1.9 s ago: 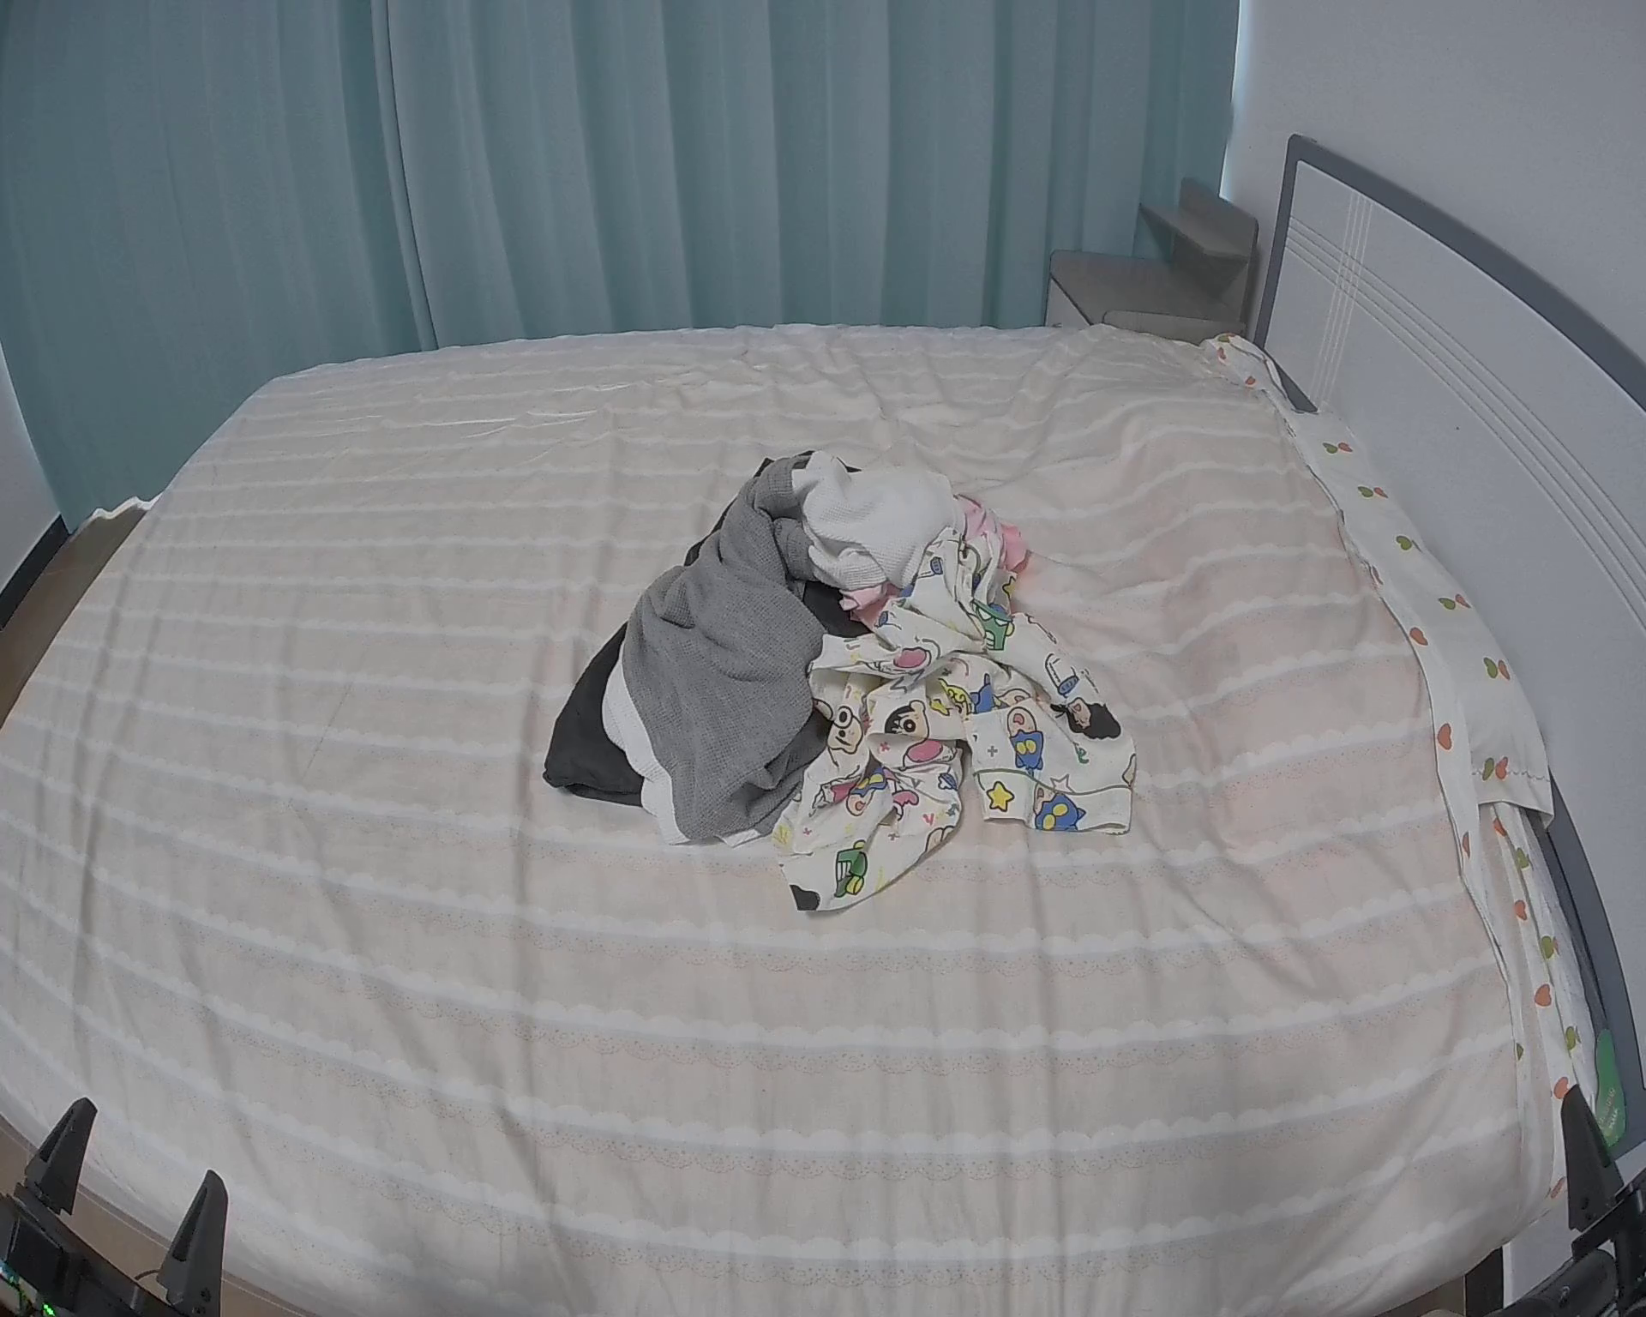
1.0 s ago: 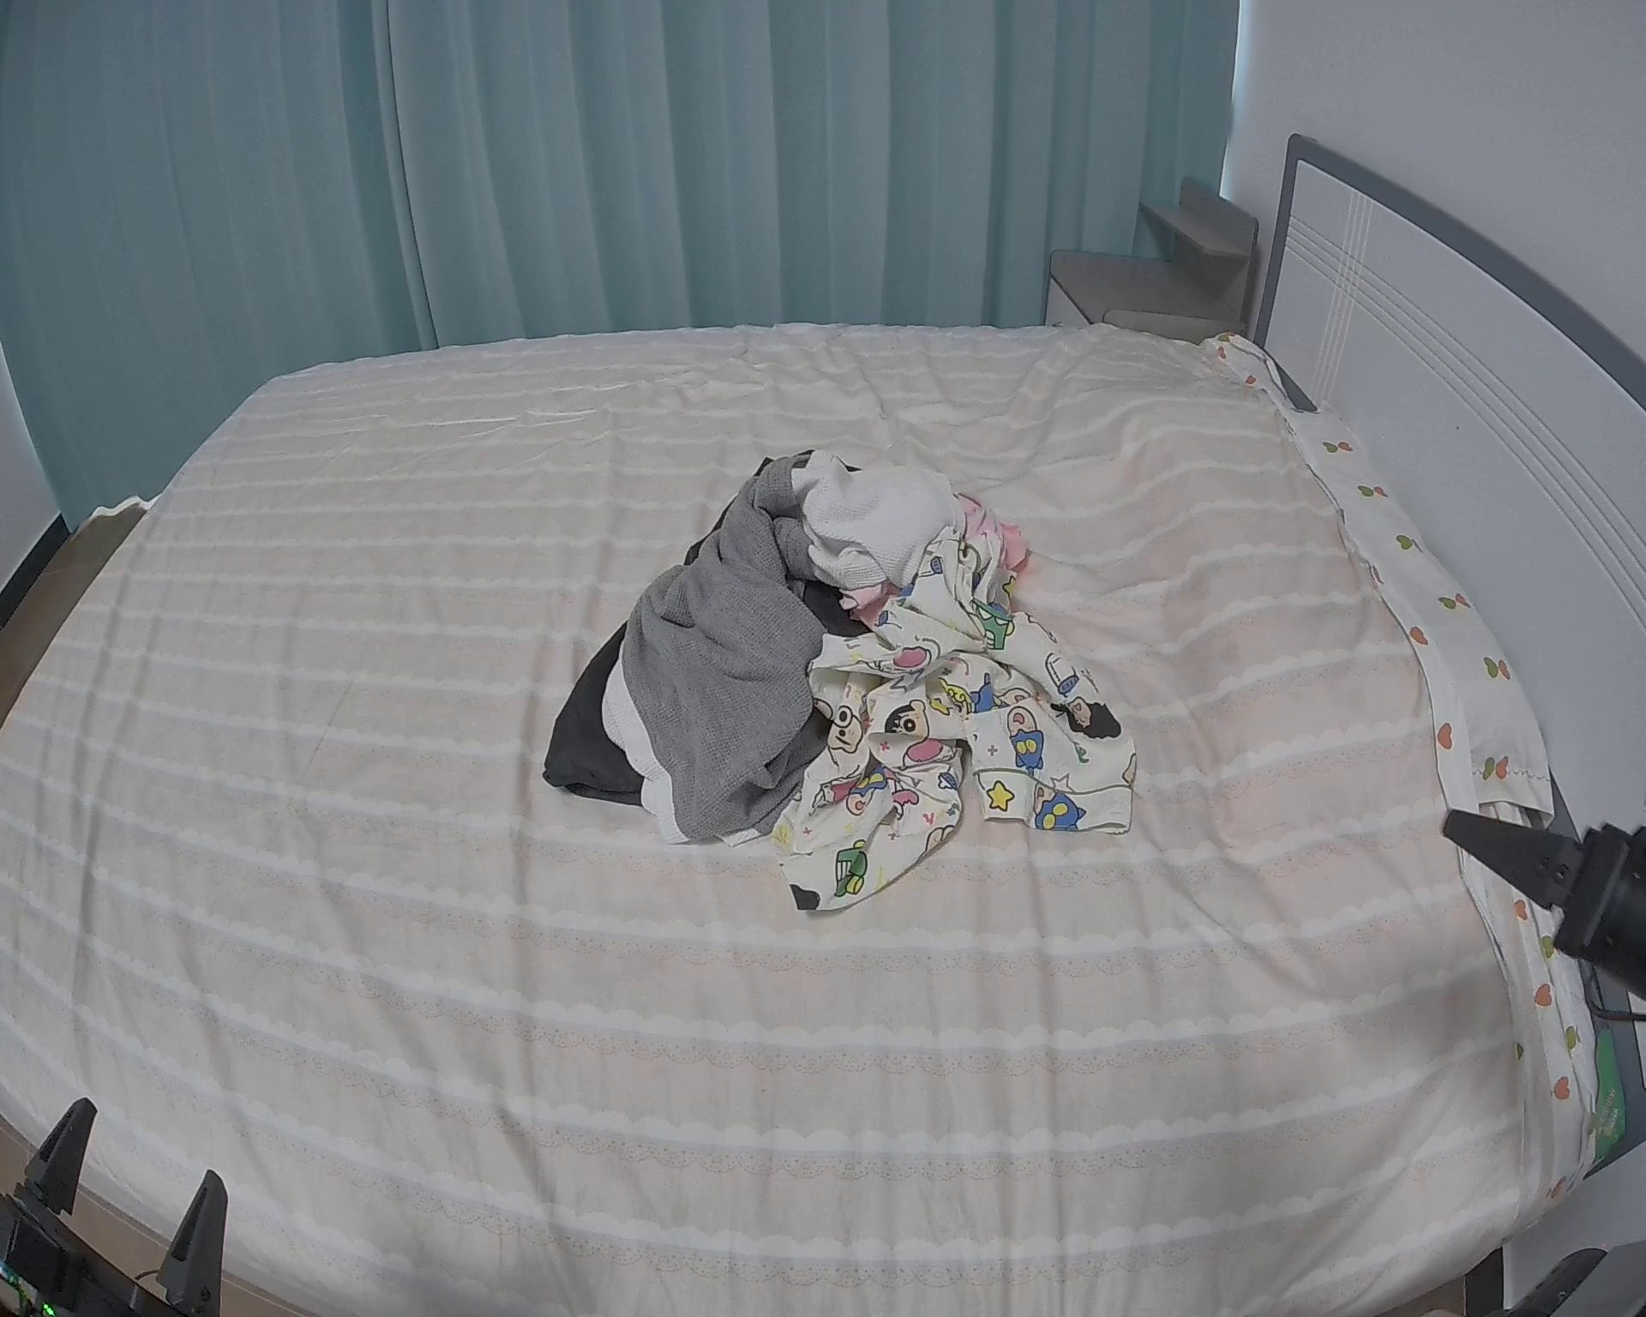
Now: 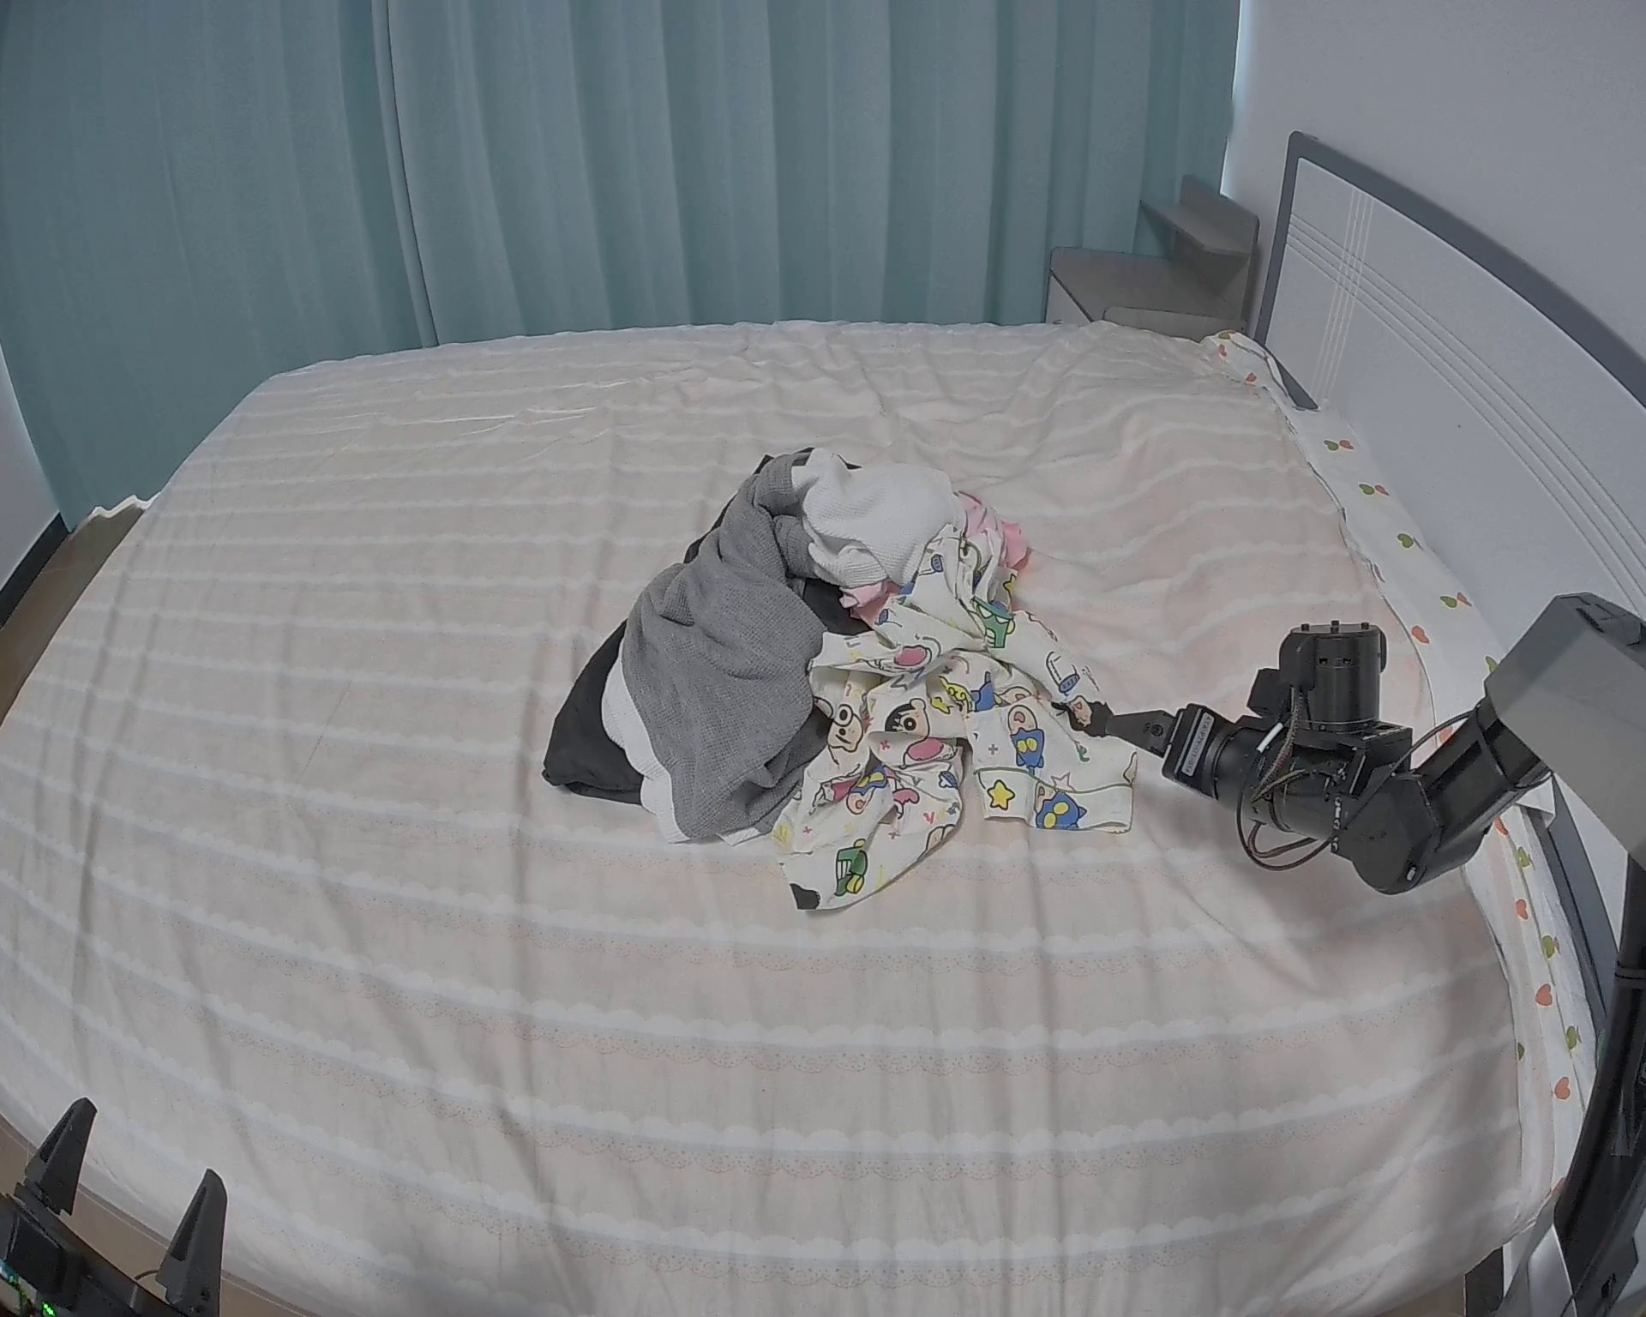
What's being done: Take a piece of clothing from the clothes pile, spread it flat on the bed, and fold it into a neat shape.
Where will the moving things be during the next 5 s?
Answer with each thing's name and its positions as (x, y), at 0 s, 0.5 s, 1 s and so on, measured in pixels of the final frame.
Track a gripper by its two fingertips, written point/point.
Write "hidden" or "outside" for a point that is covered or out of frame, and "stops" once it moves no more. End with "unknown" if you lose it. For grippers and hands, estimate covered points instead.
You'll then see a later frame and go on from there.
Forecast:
cartoon print pajama shirt: (949, 723) (949, 723) (949, 723) (950, 724) (951, 727) (972, 750) (1005, 765) (1066, 732) (1128, 700) (1090, 607) (1031, 584)
robot's left gripper: (88, 1112)/(205, 1181) (88, 1112)/(205, 1180) (88, 1112)/(204, 1180) (88, 1112)/(204, 1180) (88, 1112)/(204, 1180) (88, 1111)/(205, 1180) (90, 1110)/(212, 1187) (16, 953)/(86, 1109) (363, 1092)/(404, 1305) (601, 1008)/(687, 1189) (682, 922)/(834, 1039)
robot's right gripper: (1113, 713)/(1194, 757) (1076, 720)/(1160, 742) (1049, 733)/(1134, 746) (1051, 741)/(1061, 743) (1072, 753)/(1076, 753) (1100, 778)/(1103, 779) (1155, 731)/(1158, 731) (1247, 456)/(1247, 459) (1288, 130)/(1286, 140) (1129, 10)/(1130, 20) (1043, 15)/(1047, 25)

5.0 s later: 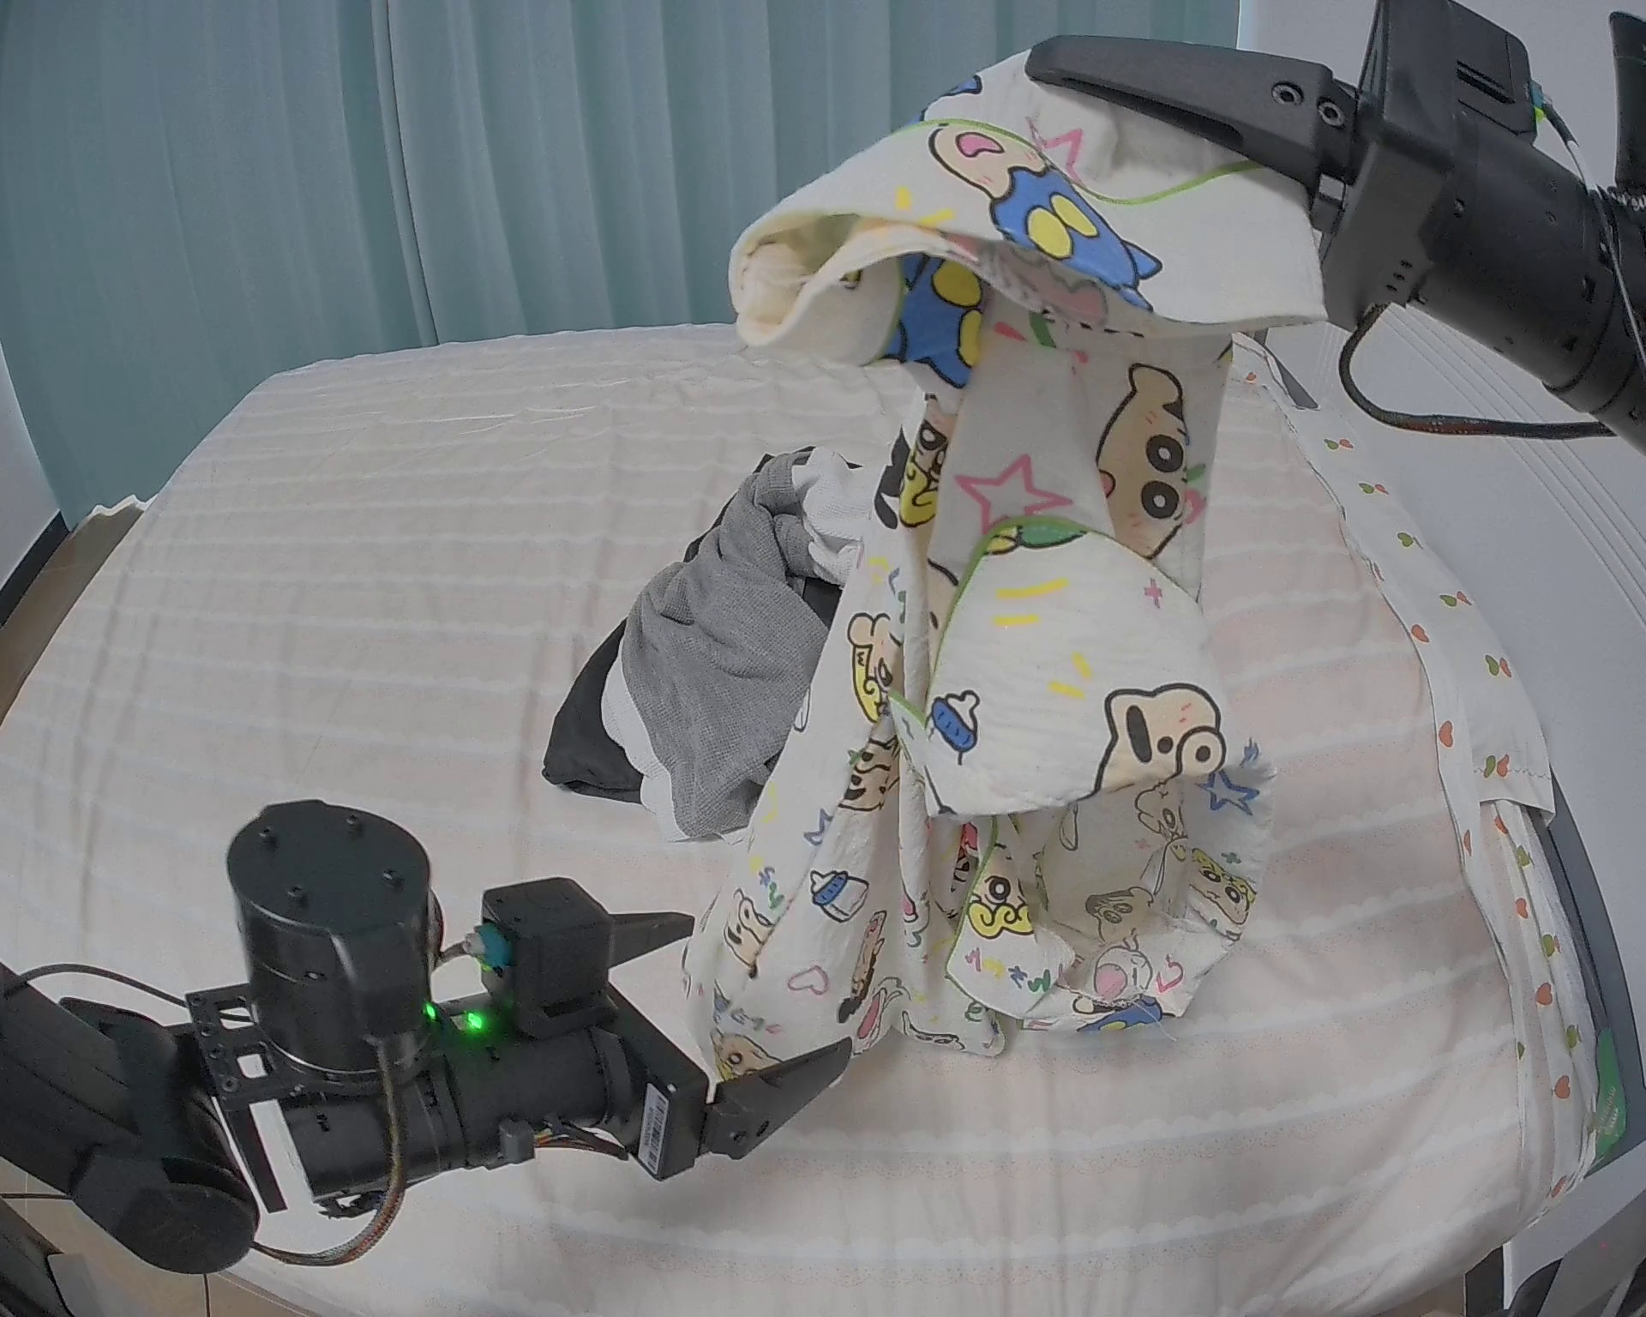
cartoon print pajama shirt: (1031, 584) (1042, 579) (1080, 580) (1107, 578) (1118, 569) (1128, 561) (1138, 585) (1147, 660) (1125, 740) (1024, 736) (952, 584)
robot's left gripper: (682, 922)/(834, 1039) (638, 892)/(774, 1003) (676, 907)/(774, 1021) (728, 892)/(812, 1005) (793, 931)/(851, 1056) (766, 902)/(826, 1001) (813, 953)/(866, 1050) (810, 1035)/(813, 1040) (701, 870)/(705, 875) (541, 619)/(547, 619) (327, 273)/(335, 270)
robot's right gripper: (1043, 15)/(1047, 25) outside/(1067, 7) outside outside outside outside outside outside (1437, 165)/(1435, 173) (1503, 335)/(1502, 340) (1575, 275)/(1574, 281)

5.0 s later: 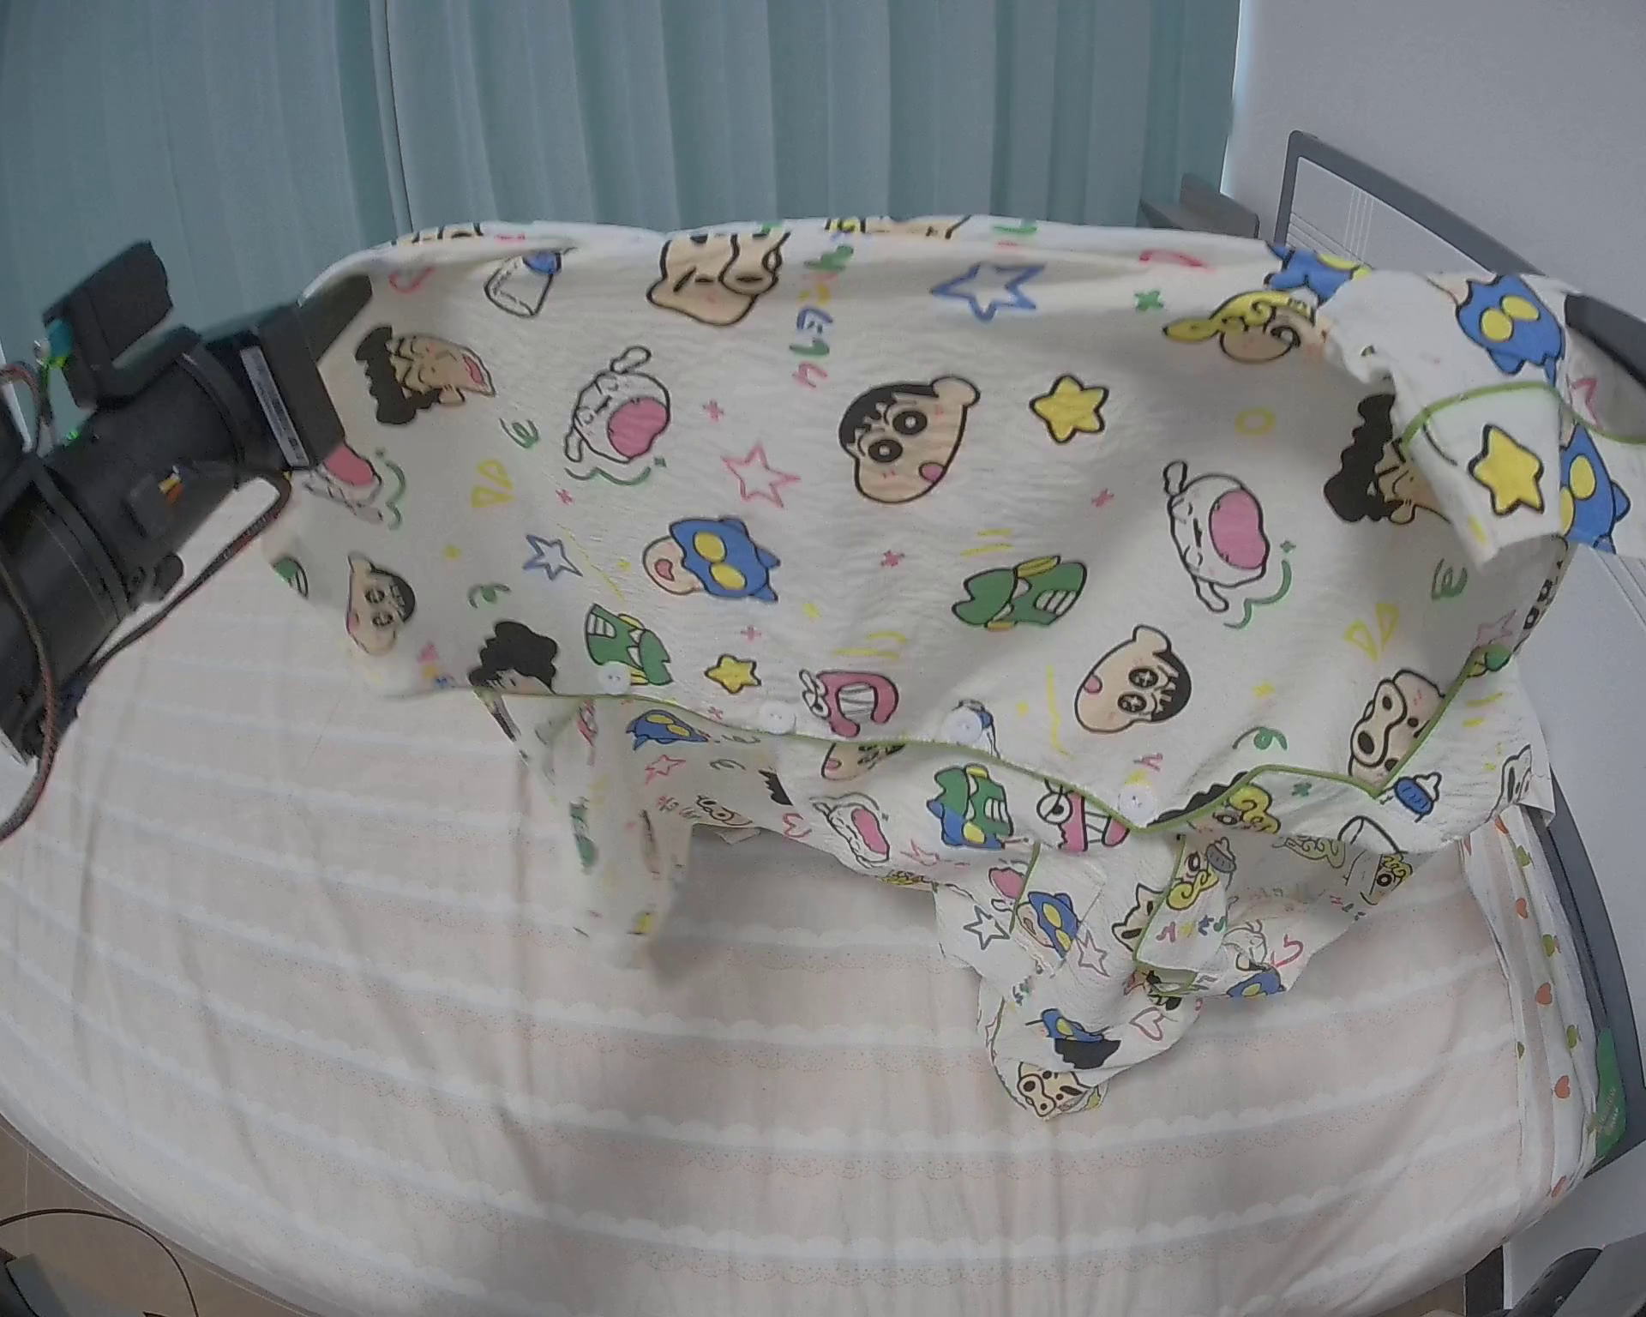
cartoon print pajama shirt: (952, 584) (941, 633) (941, 664) (930, 682) (925, 683) (920, 688) (916, 694) (910, 694) (905, 694) stops
robot's left gripper: (327, 273)/(335, 270) (288, 318)/(296, 316) (279, 406)/(287, 404) (259, 411)/(266, 409) (239, 425)/(246, 423) (225, 427)/(232, 425) (217, 427)/(224, 426) (208, 436)/(215, 434) (199, 443)/(206, 441) (193, 435)/(200, 433) (185, 437)/(191, 436)
robot's right gripper: (1575, 275)/(1574, 281) (1591, 349)/(1588, 354) (1592, 358)/(1590, 363) (1597, 355)/(1595, 360) (1597, 354)/(1595, 358) (1598, 346)/(1595, 351) (1594, 343)/(1592, 348) (1589, 350)/(1586, 355) (1585, 357)/(1581, 362) (1583, 348)/(1579, 353) (1579, 343)/(1575, 348)

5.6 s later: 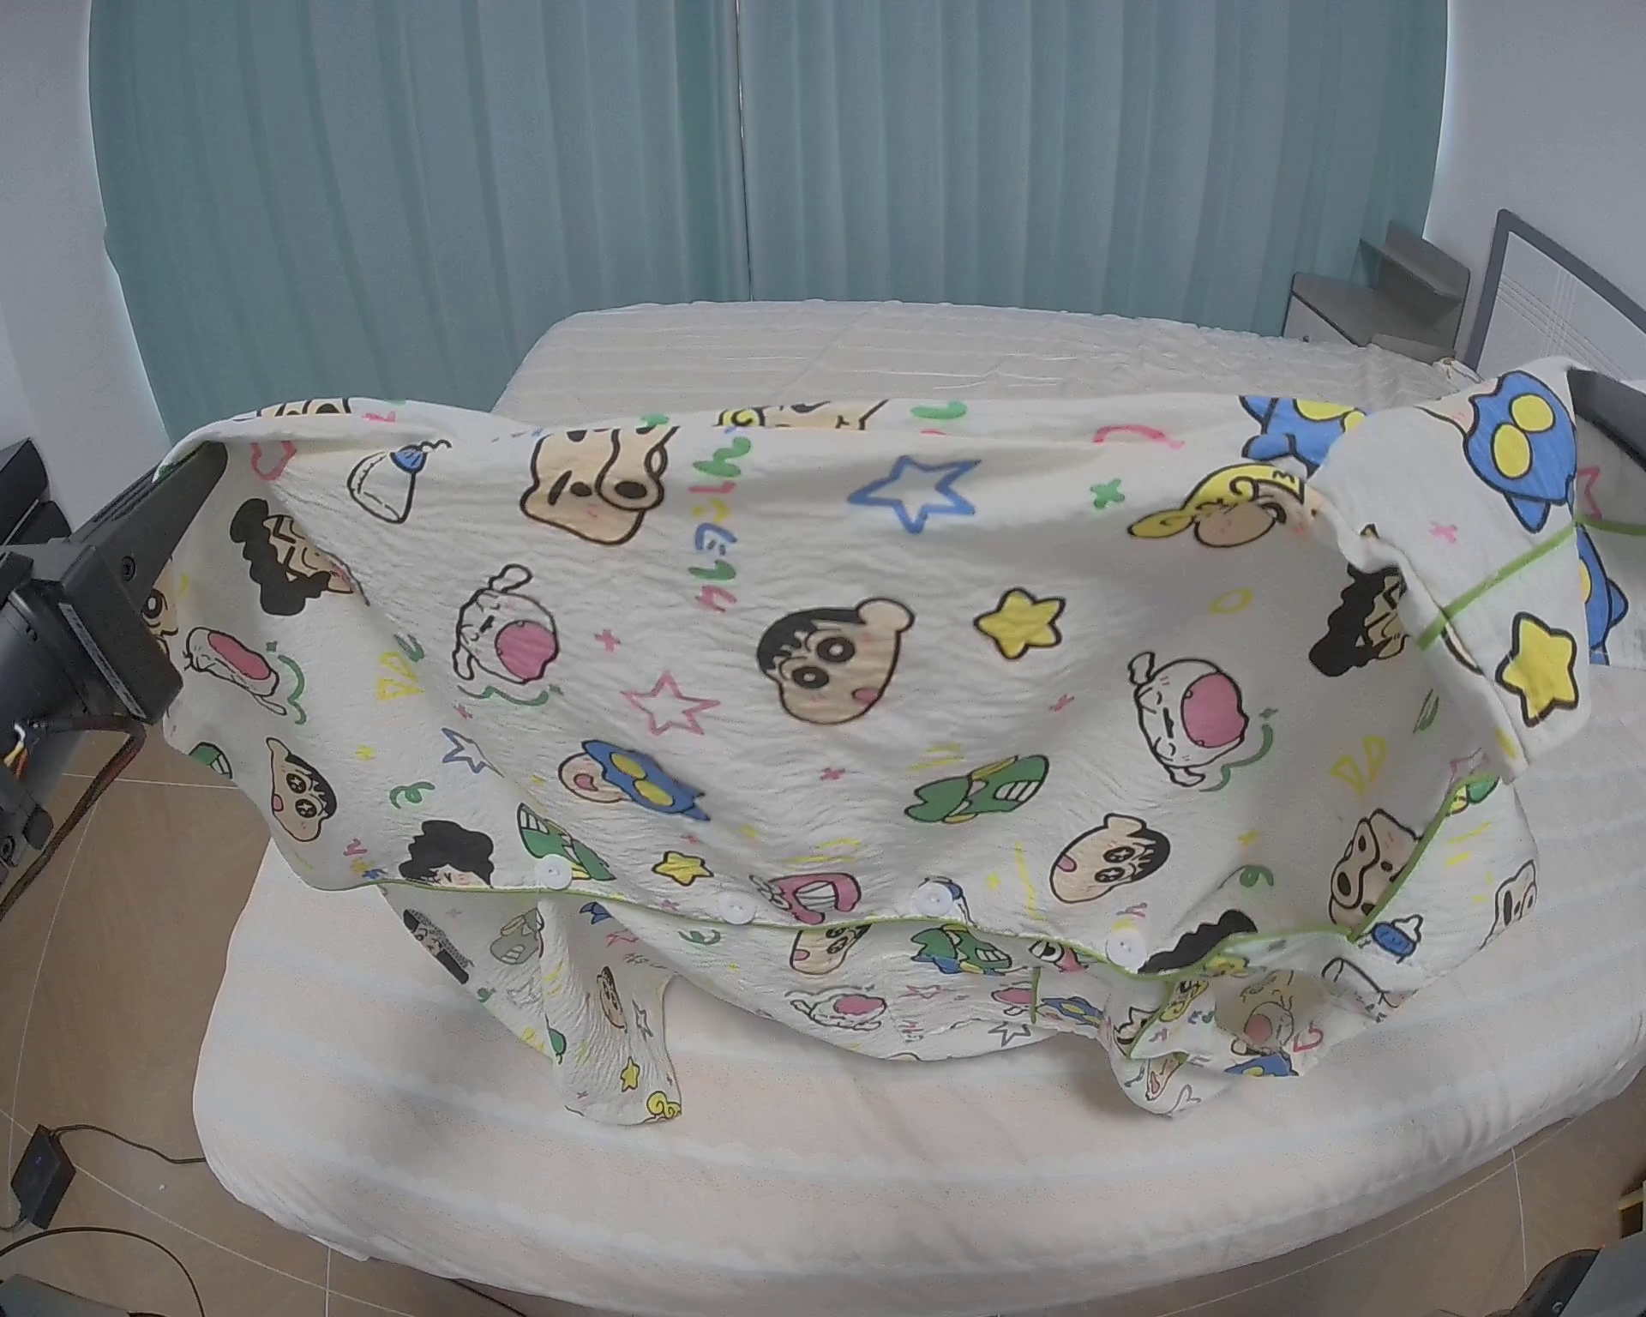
cartoon print pajama shirt: (892, 712) (895, 684) (939, 741) (1276, 976) (1291, 894) (1253, 755) (1220, 669) (1225, 662) (1240, 667) (1254, 672) (1193, 719)
robot's left gripper: (182, 448)/(189, 446) (177, 463)/(183, 462) (118, 492)/(123, 491) (120, 596)/(126, 597) (277, 793)/(283, 798) (479, 1047)/(485, 1056) (585, 1078)/(709, 1215) (750, 1011)/(863, 1129) (833, 992)/(913, 1092) (907, 1029)/(911, 1033) (813, 937)/(817, 941)
robot's right gripper: (1579, 351)/(1575, 356) (1606, 352)/(1602, 357) outside outside (1592, 417)/(1586, 420) (1412, 220)/(1408, 228) (1284, 94)/(1282, 104) (1338, 35)/(1335, 45) (1382, 3)/(1378, 14) (1395, 5)/(1391, 16) (1443, 116)/(1439, 125)

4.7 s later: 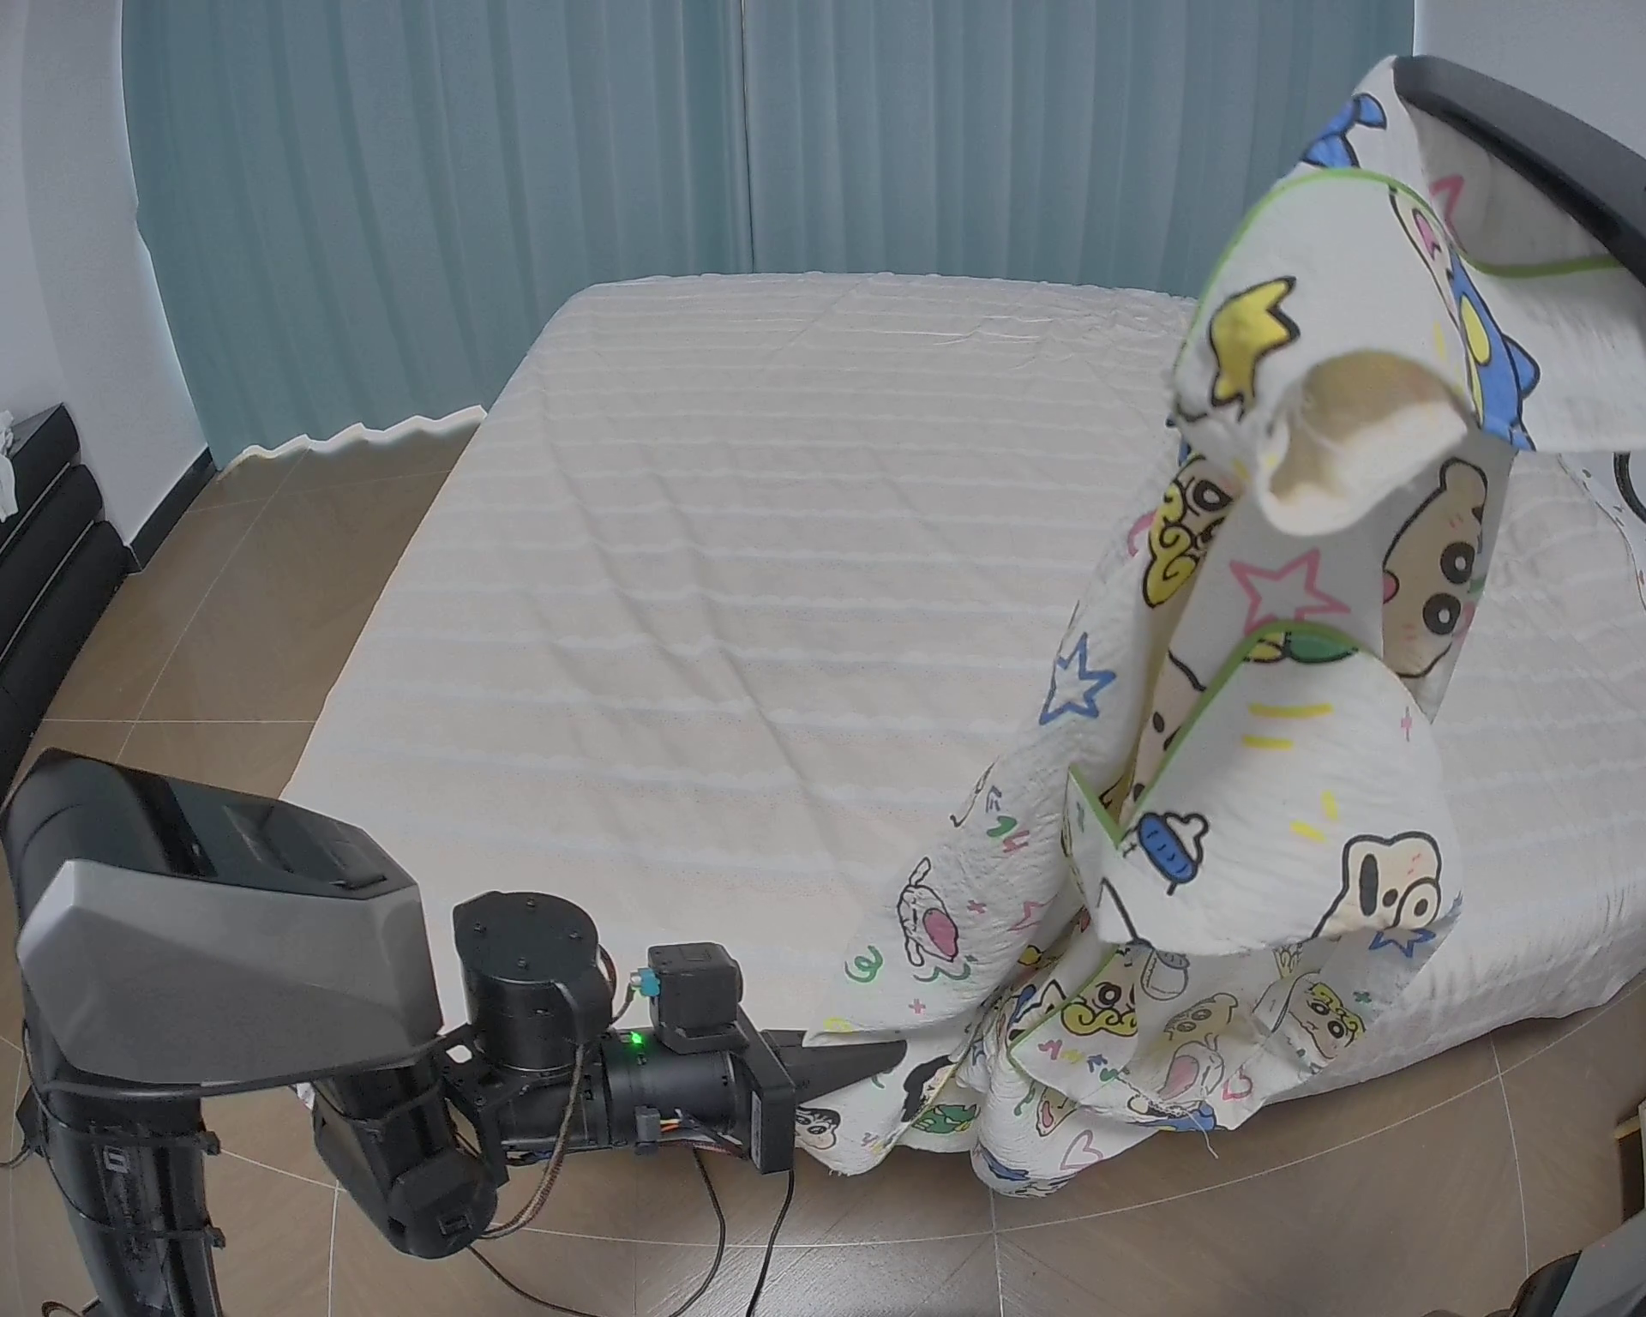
cartoon print pajama shirt: (1260, 674) (1149, 750) (1051, 832) (993, 905) (926, 905) (932, 843) (952, 846) (940, 880) (931, 907) (915, 925) (900, 944)
robot's left gripper: (892, 1032)/(895, 1036) (729, 862)/(734, 866) (535, 870)/(539, 873) (374, 962)/(378, 965) (358, 804)/(362, 805) (417, 775)/(422, 775) (480, 711)/(486, 710) (558, 708)/(564, 707) (609, 723)/(615, 722) (612, 718)/(617, 717) (518, 742)/(614, 700)
robot's right gripper: (1407, 31)/(1403, 41) (1471, 187)/(1467, 195) (1508, 350)/(1505, 356) (1489, 567)/(1486, 569) (1413, 491)/(1413, 494) (1369, 453)/(1370, 457) (1334, 417)/(1335, 420) (1228, 436)/(1231, 438) (1142, 490)/(1146, 492) (1106, 546)/(1110, 547) (1066, 521)/(1140, 581)

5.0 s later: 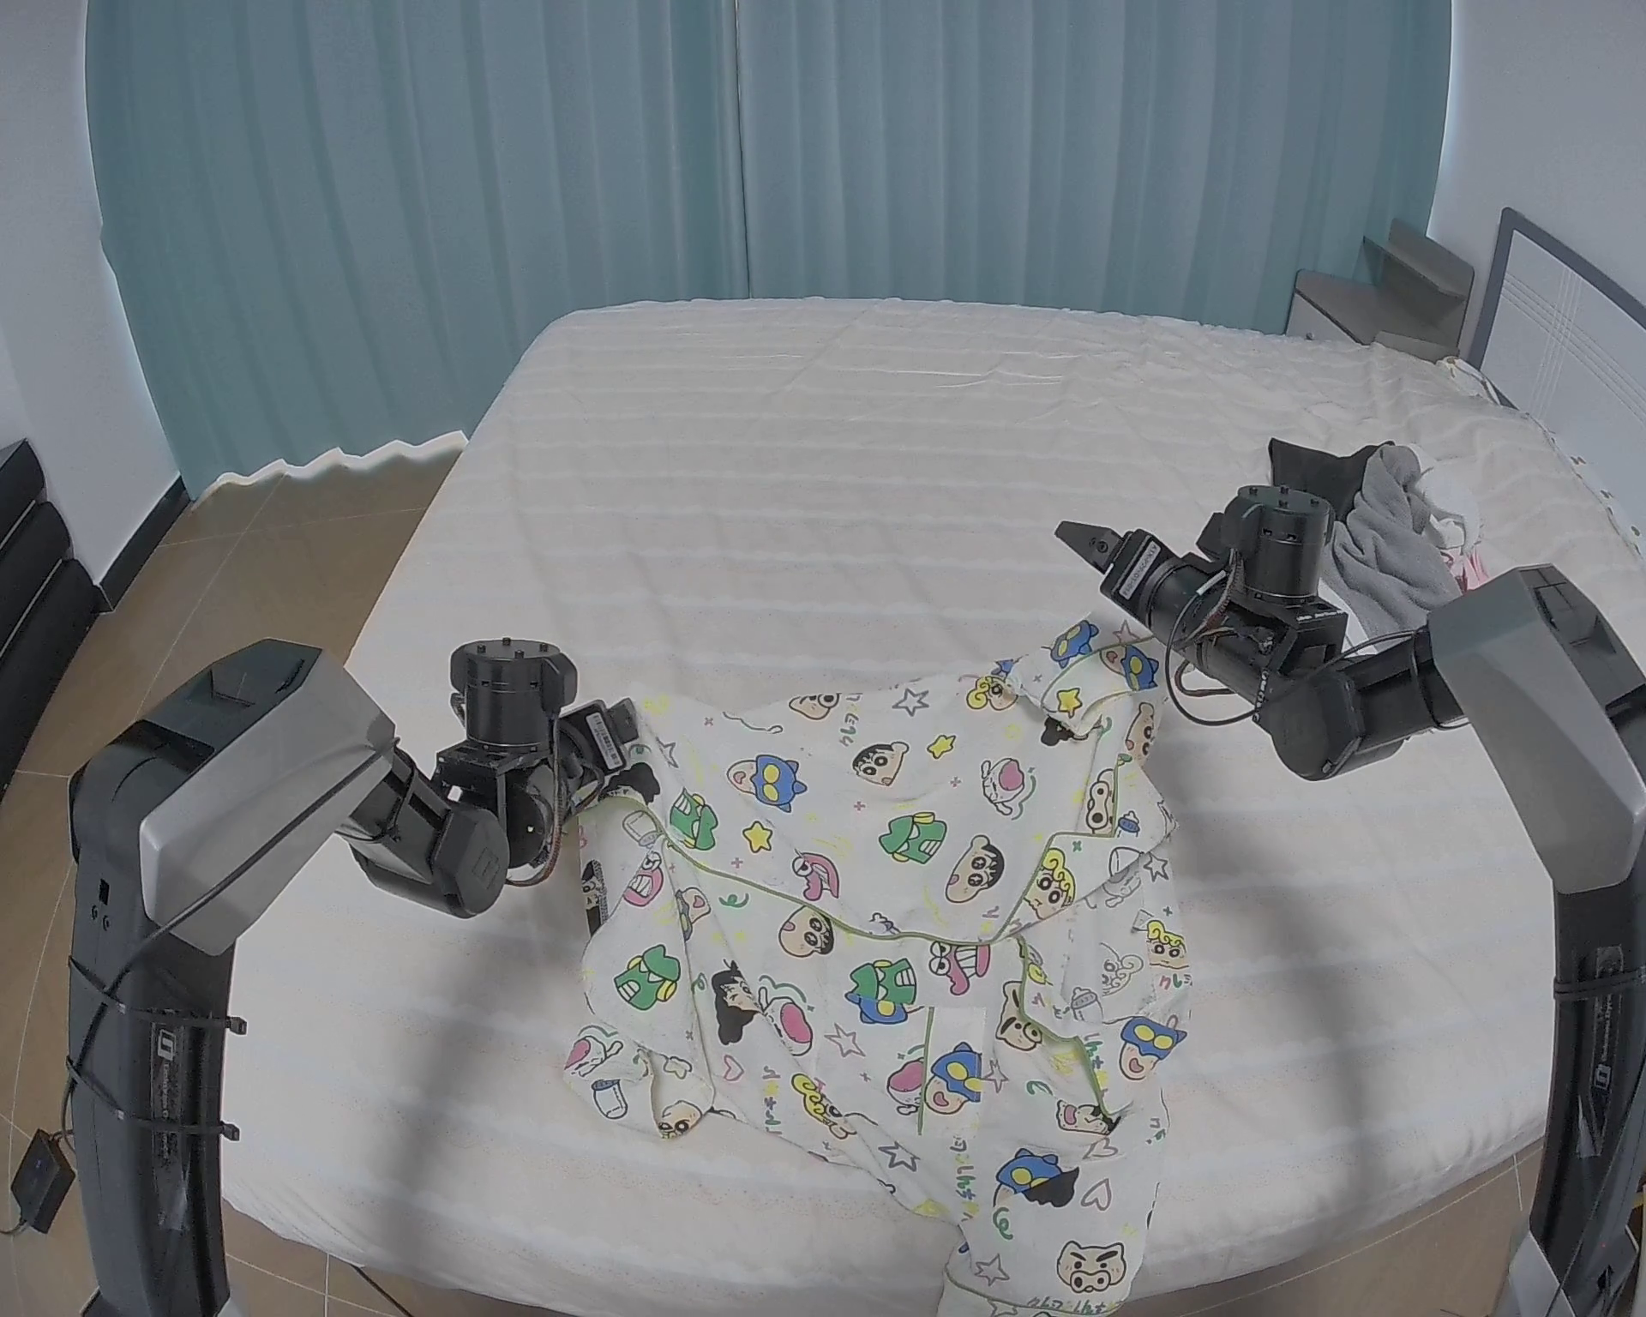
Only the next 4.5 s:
robot's left gripper: (518, 742)/(614, 700) (423, 726)/(510, 672) (435, 777)/(524, 725) (513, 871)/(600, 812) (562, 968)/(657, 913) (565, 1033)/(659, 967) (568, 1055)/(661, 982) (601, 1008)/(684, 924) (608, 1031)/(695, 953) (606, 1002)/(686, 936)
robot's right gripper: (1066, 521)/(1140, 581) (1145, 557)/(1202, 635) (1149, 528)/(1184, 635) (1151, 592)/(1198, 705) (1176, 656)/(1235, 758) (1260, 654)/(1300, 755) (1377, 633)/(1402, 731) (1403, 613)/(1424, 711) stops

